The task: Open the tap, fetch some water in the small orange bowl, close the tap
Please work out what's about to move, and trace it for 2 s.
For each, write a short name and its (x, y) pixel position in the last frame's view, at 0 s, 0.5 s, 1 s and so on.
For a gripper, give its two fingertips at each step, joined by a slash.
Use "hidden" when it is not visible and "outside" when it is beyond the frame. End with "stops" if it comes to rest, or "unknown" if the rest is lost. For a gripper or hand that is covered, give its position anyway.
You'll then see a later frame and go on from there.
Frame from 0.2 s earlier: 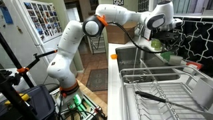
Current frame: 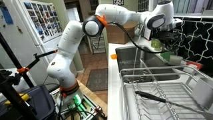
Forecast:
gripper: (169, 48)/(167, 47) (167, 46)/(159, 45) (169, 45)/(158, 44) (169, 44)/(157, 43) (154, 40)/(142, 38)

